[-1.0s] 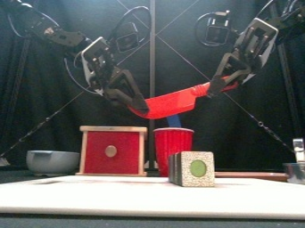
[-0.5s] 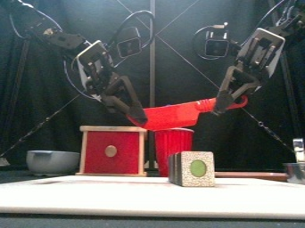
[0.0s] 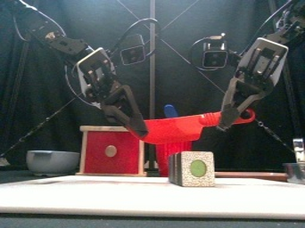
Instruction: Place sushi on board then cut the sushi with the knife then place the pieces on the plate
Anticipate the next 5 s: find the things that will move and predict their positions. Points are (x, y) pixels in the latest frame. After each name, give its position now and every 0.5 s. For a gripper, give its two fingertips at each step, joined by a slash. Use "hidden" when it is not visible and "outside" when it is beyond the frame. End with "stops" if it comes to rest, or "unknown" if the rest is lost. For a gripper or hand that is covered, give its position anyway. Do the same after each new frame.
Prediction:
red plastic knife: (188, 128) (193, 136) (200, 141) (202, 149) (199, 160) (196, 160) (189, 126) (194, 128) (197, 135) (199, 143) (201, 152)
left gripper: (145, 135)/(141, 133) (146, 142)/(142, 140) (152, 148)/(149, 145) (152, 155)/(149, 153) (151, 166)/(147, 164) (151, 167)/(147, 165) (147, 134)/(143, 132) (148, 136)/(143, 134) (147, 142)/(143, 141) (148, 152)/(144, 150) (149, 162)/(145, 160)
right gripper: (223, 129)/(220, 129) (227, 139)/(224, 139) (235, 146)/(232, 146) (238, 156)/(234, 156) (235, 166)/(232, 165) (229, 166)/(225, 165) (224, 126)/(221, 127) (234, 129)/(230, 129) (237, 137)/(233, 138) (239, 146)/(236, 147) (242, 156)/(238, 156)

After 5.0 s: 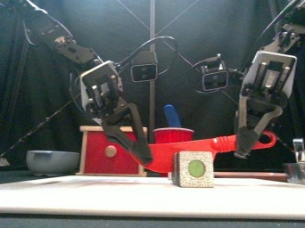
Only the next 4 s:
red plastic knife: (201, 152) (202, 161) (202, 154) (201, 124) (204, 124) (206, 133) (208, 132) (210, 125) (211, 118)
left gripper: (149, 162)/(145, 160) (147, 170)/(143, 167) (146, 162)/(142, 160) (148, 132)/(143, 130) (148, 132)/(144, 131) (149, 142)/(145, 140) (149, 141)/(145, 139) (149, 134)/(145, 132) (149, 127)/(145, 125)
right gripper: (242, 156)/(238, 156) (246, 166)/(242, 166) (247, 158)/(243, 158) (246, 126)/(242, 127) (253, 126)/(248, 127) (255, 136)/(251, 136) (258, 136)/(254, 136) (262, 130)/(257, 131) (265, 124)/(260, 125)

